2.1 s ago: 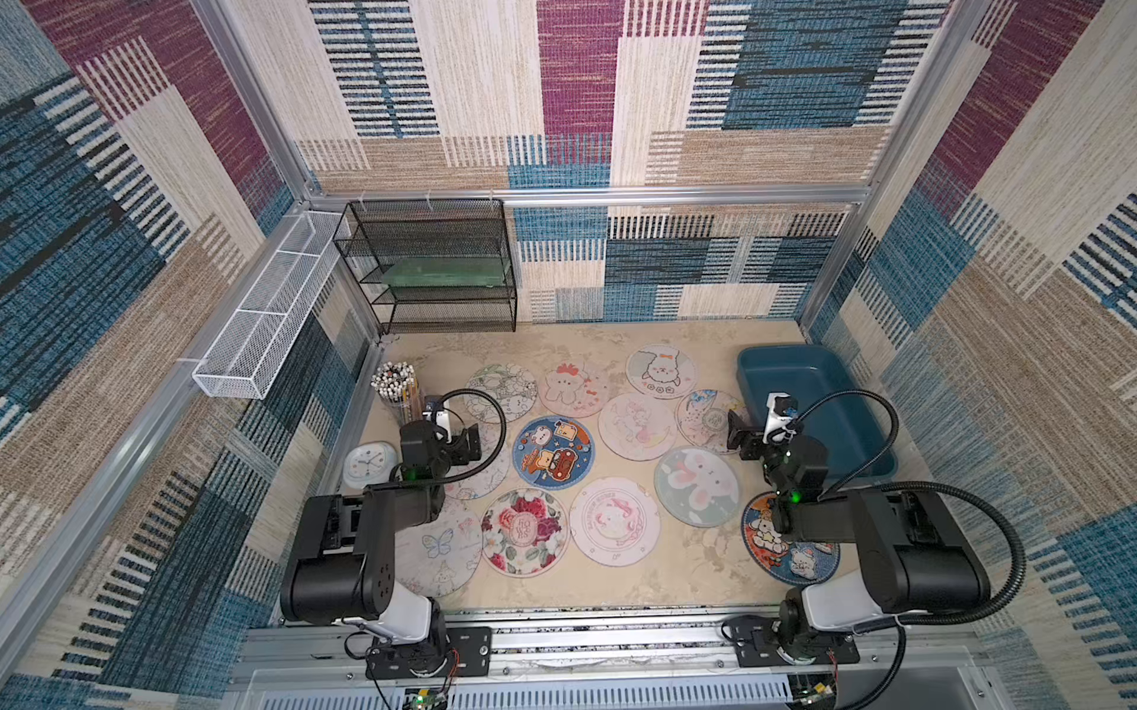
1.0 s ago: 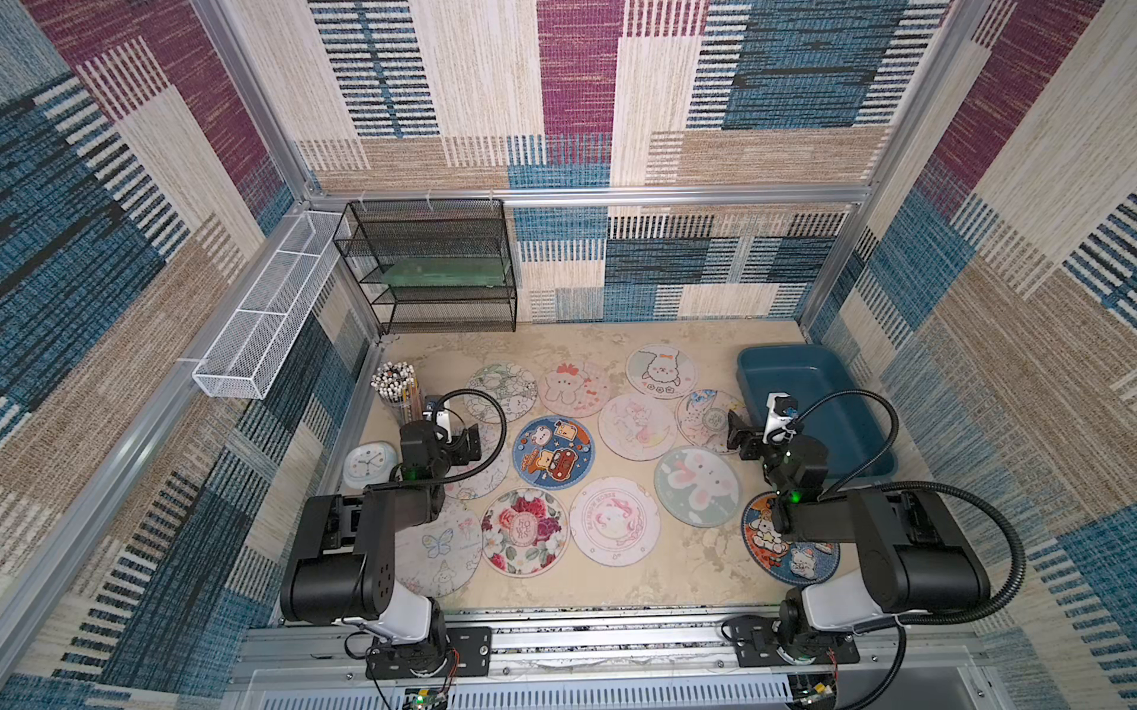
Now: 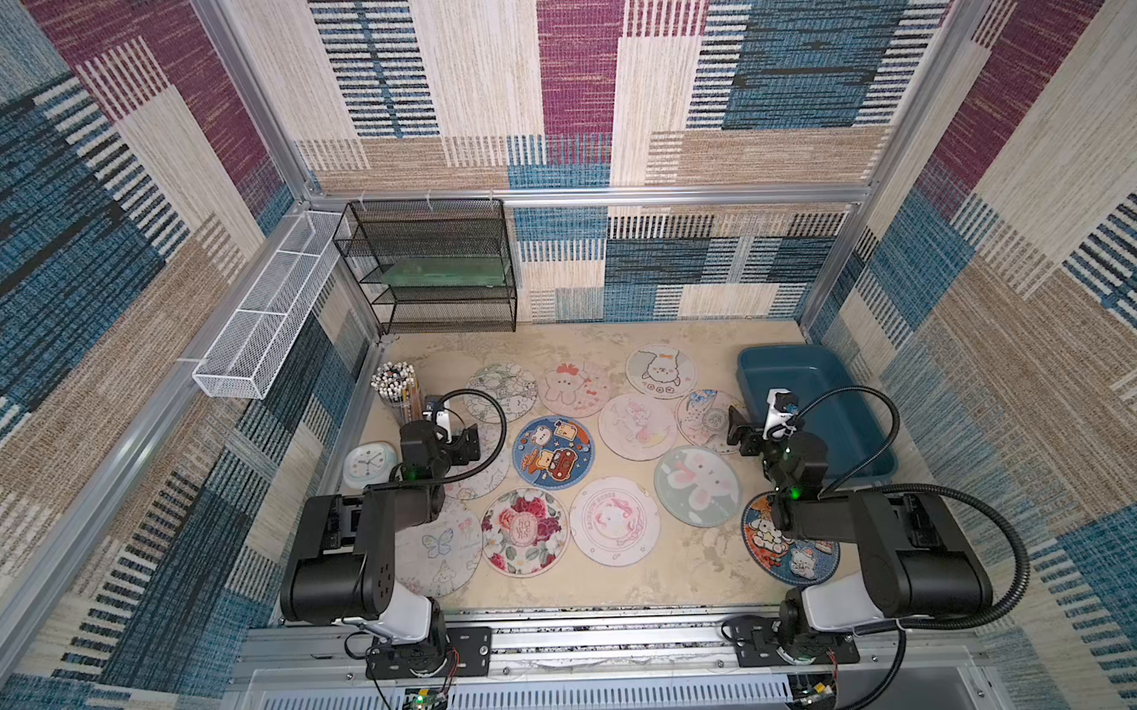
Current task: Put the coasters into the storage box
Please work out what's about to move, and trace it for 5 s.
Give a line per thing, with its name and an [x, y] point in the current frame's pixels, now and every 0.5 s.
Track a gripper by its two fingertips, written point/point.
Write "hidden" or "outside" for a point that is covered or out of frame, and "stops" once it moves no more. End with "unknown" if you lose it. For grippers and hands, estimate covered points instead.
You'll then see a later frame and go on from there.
robot's left gripper: [434, 429]/[475, 427] [431, 412]/[475, 411] [444, 401]/[490, 395] [514, 428]/[556, 419] [591, 437]/[631, 434] [638, 459]/[675, 462] [651, 470]/[686, 473] stops
robot's right gripper: [731, 408]/[773, 407] [730, 372]/[775, 372] [693, 374]/[735, 376] [676, 419]/[718, 423] [690, 454]/[730, 469] [711, 463]/[748, 485] [712, 471]/[749, 492] [711, 474]/[748, 496] [706, 474]/[743, 495] [701, 469]/[737, 489] [690, 467]/[727, 485]

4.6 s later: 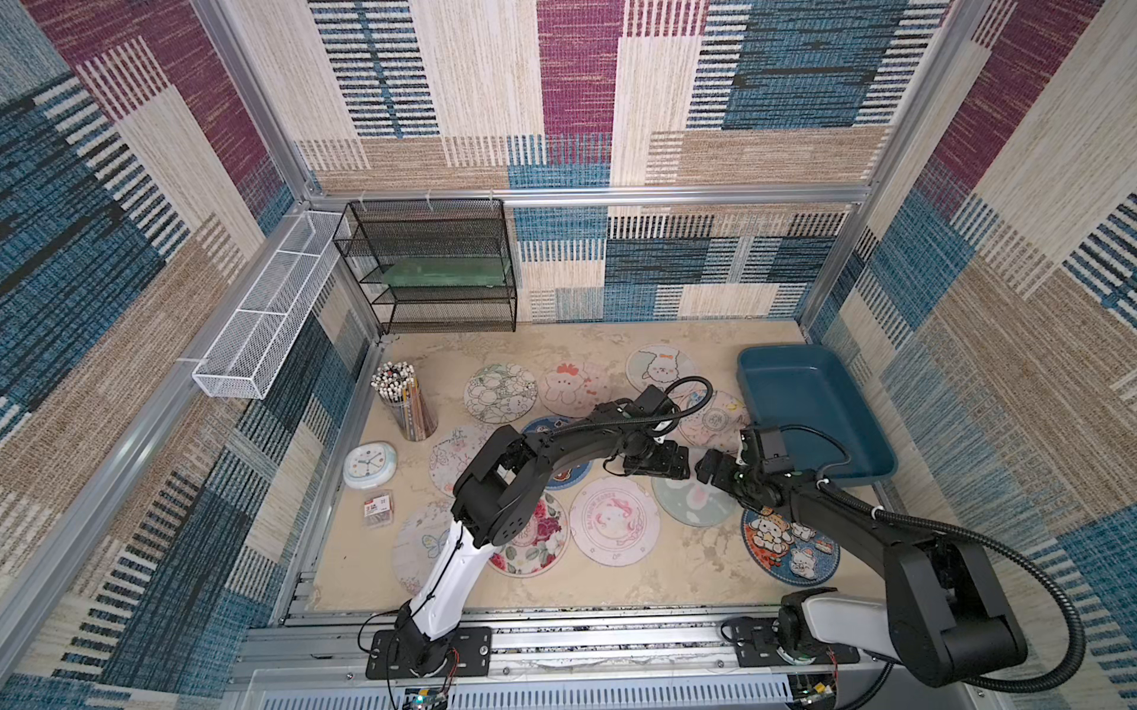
green bunny coaster: [695, 486] [692, 485] [689, 485] [707, 454] [744, 414] [783, 409] [798, 431] [803, 443] stops
robot's right gripper: [695, 469]/[732, 487] [692, 470]/[726, 487] [699, 475]/[714, 483] [706, 457]/[709, 458] [750, 398]/[753, 400] [806, 397]/[809, 399] [809, 432]/[812, 434] [817, 446]/[824, 452] [806, 427]/[841, 457] [780, 408]/[821, 432] [725, 440]/[767, 455]

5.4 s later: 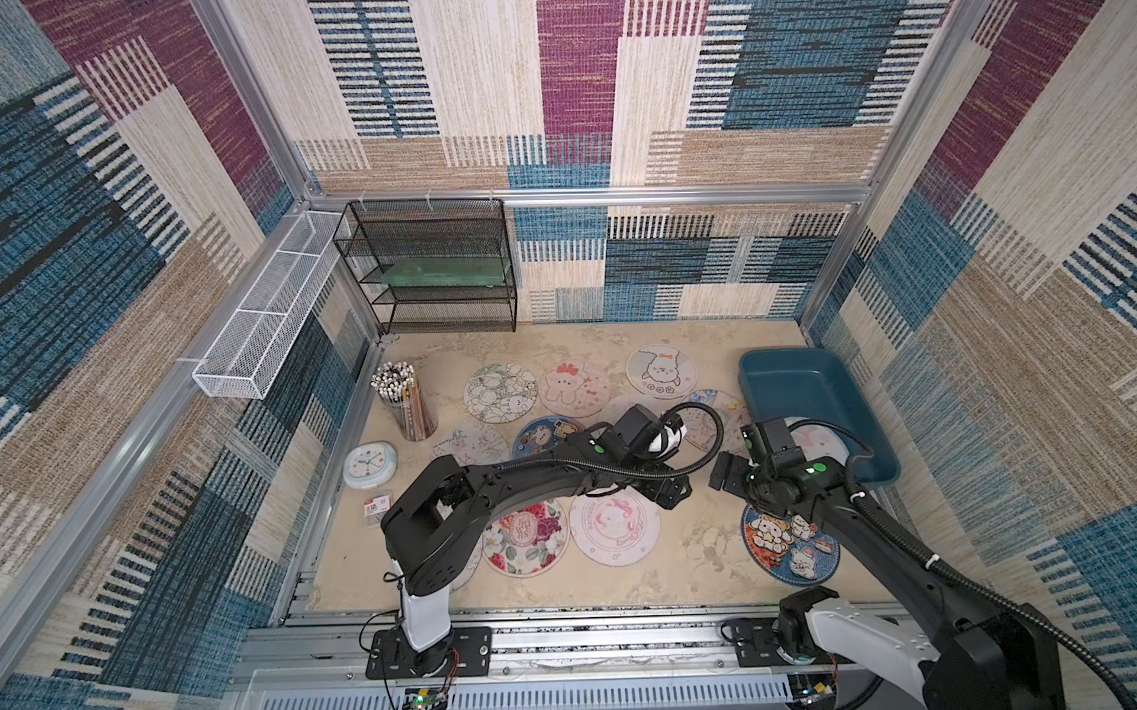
blue and orange cartoon coaster: [791, 538] [791, 538] [791, 538] [792, 538] [789, 536] [748, 513] [722, 472] [716, 425] [774, 408] [826, 421] [814, 421]
robot's left gripper: [655, 470]/[690, 494] [648, 459]/[682, 484] [650, 453]/[684, 478] [651, 451]/[684, 476] [650, 450]/[684, 475] [648, 448]/[681, 472] [637, 443]/[672, 466] [632, 438]/[667, 461] [634, 438]/[669, 460] [655, 445]/[684, 465] [652, 441]/[682, 462]
robot's right gripper: [712, 475]/[756, 494] [721, 503]/[768, 526] [735, 514]/[776, 536] [747, 520]/[774, 539] [755, 517]/[760, 520] [716, 498]/[720, 499] [702, 451]/[706, 452] [719, 407]/[723, 409] [784, 375]/[788, 377] [838, 409]/[841, 412] [801, 423]/[804, 425]

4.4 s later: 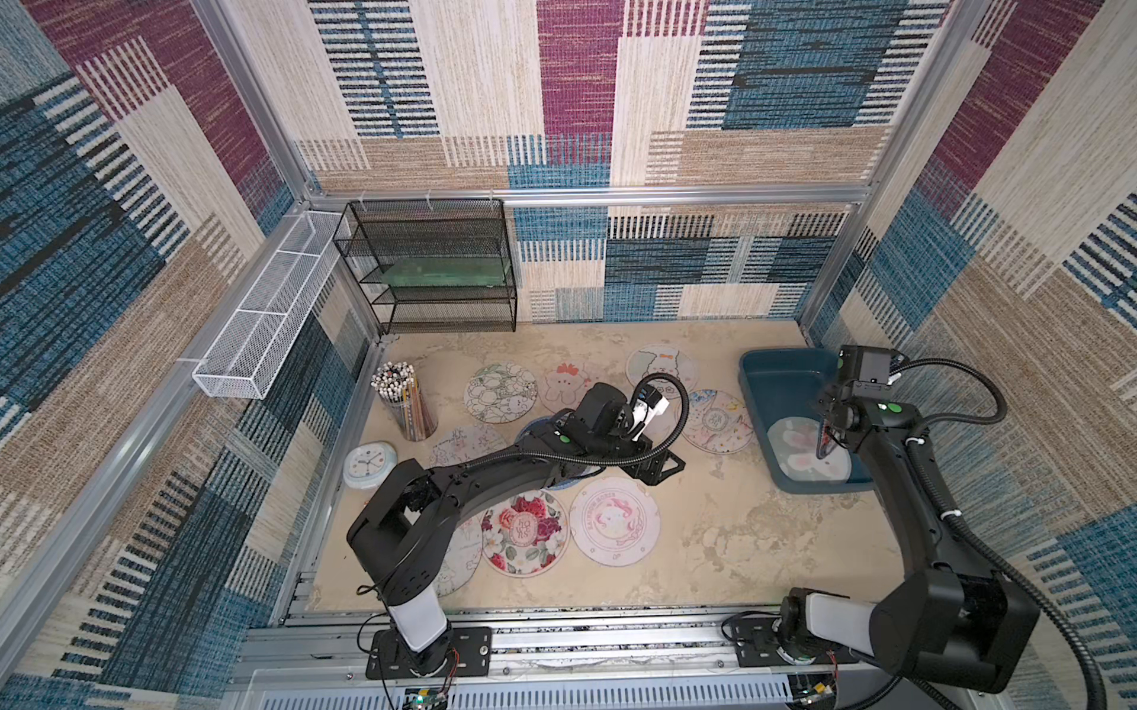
blue and orange cartoon coaster: [828, 421] [815, 421] [803, 421] stops
robot's left gripper: [653, 446]/[683, 466] [654, 442]/[683, 463] [649, 441]/[680, 461] [646, 443]/[677, 464] [644, 441]/[675, 462] [642, 439]/[675, 461] [643, 439]/[676, 460] [631, 446]/[663, 465] [624, 447]/[657, 461] [626, 441]/[661, 451] [627, 440]/[661, 449]
robot's right gripper: [840, 404]/[844, 406] [807, 425]/[810, 427] [793, 408]/[796, 410] [817, 405]/[819, 408] [806, 400]/[817, 410] [795, 379]/[828, 405] [747, 360]/[788, 378] [684, 384]/[727, 386] [676, 413]/[718, 416] stops

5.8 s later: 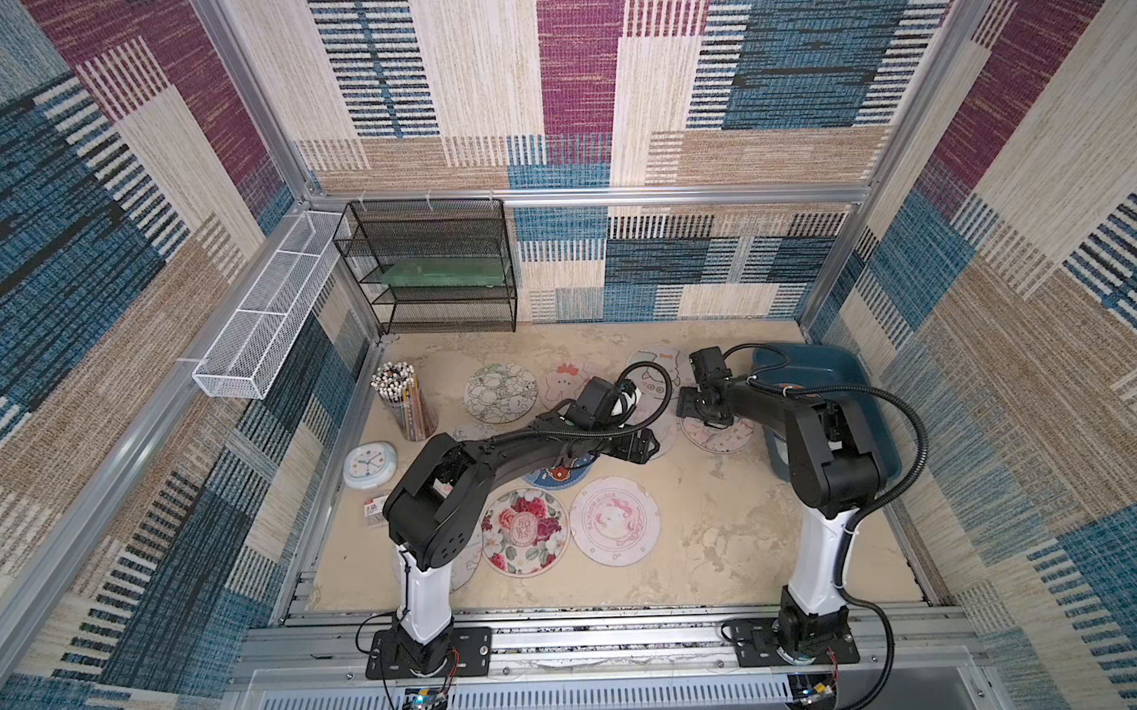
green bunny coaster: [815, 444] [815, 444] [815, 444] [815, 444] [815, 444] [815, 444] [815, 444] [815, 442] [815, 442] [810, 442] [781, 438]
blue and orange cartoon coaster: [801, 414] [801, 414] [801, 414] [801, 414] [801, 414] [801, 414] [801, 414] [801, 414] [801, 414] [796, 412] [767, 410]
pastel floral coaster: [716, 419] [717, 420] [716, 421] [735, 403] [786, 389] [820, 410] [814, 424] [809, 424] [806, 423] [800, 422] [770, 418]
teal storage box: [824, 412] [824, 412] [824, 412] [824, 412] [824, 412] [824, 412] [824, 412] [824, 412] [824, 412] [819, 411] [789, 408]
robot's right gripper: [684, 409]/[716, 415] [696, 413]/[705, 414] [699, 410]/[703, 411] [724, 382]/[728, 382] [795, 366]/[800, 368] [841, 397]/[846, 399] [824, 407]/[828, 408] [793, 404]/[808, 410] [778, 391]/[812, 406] [733, 385]/[769, 400] [693, 386]/[727, 397]

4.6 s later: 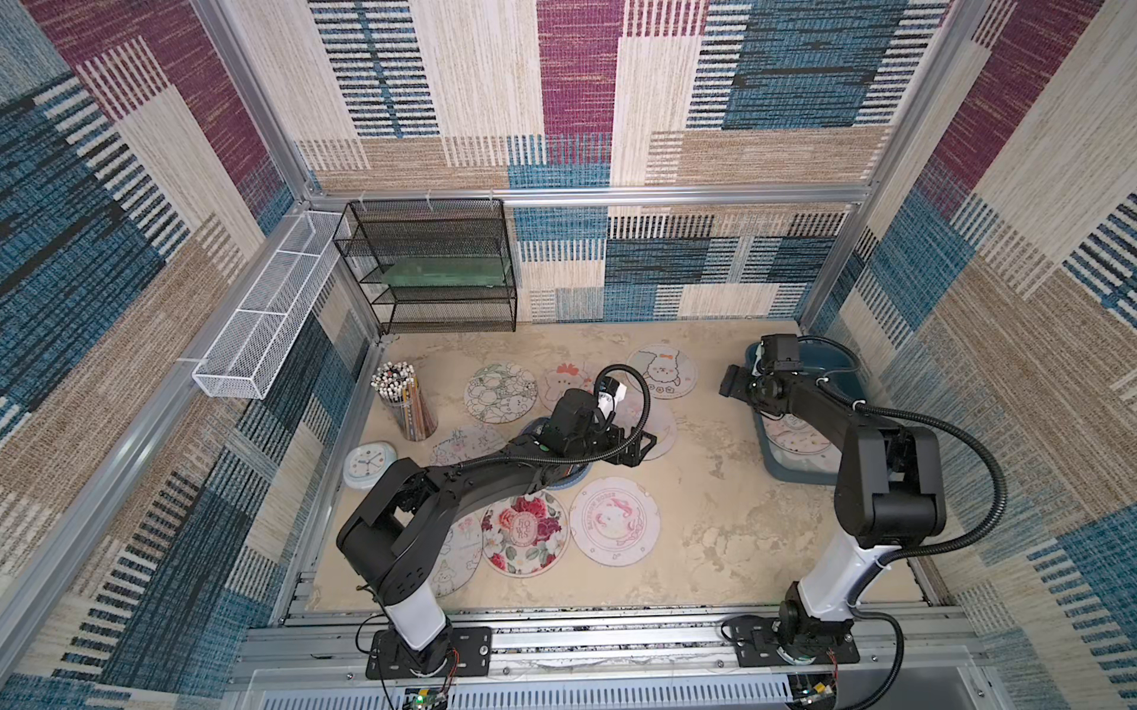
green bunny coaster: [808, 442] [774, 437] [761, 435] stops
blue and orange cartoon coaster: [794, 412] [761, 409] [749, 408] [748, 408] [748, 408] [748, 408] [748, 408] [748, 408] [748, 408] [748, 408] hidden
pastel floral coaster: [798, 422] [765, 417] [752, 415] stops
pink rose coaster: [615, 520] [615, 520] [615, 520] [615, 520] [615, 520] [615, 520] [614, 520] [612, 520] [609, 518] [632, 489] [698, 412]
teal storage box: [817, 410] [783, 407] [770, 405] stops
robot's left gripper: [620, 430]/[655, 441] [609, 434]/[646, 444] [600, 436]/[638, 445] [585, 462]/[623, 468] [572, 485]/[612, 488] [571, 503]/[610, 507] [577, 497]/[616, 501] [577, 497]/[616, 501] [578, 497]/[617, 501] [579, 496]/[618, 501] [598, 472]/[635, 482]
robot's right gripper: [722, 384]/[756, 398] [685, 386]/[718, 395] [668, 368]/[705, 374] [633, 427]/[669, 427] [636, 474]/[672, 475] [635, 511]/[670, 515] [627, 518]/[657, 524] [630, 519]/[647, 522] [627, 513]/[631, 514] [636, 483]/[639, 483] [699, 409]/[702, 410]

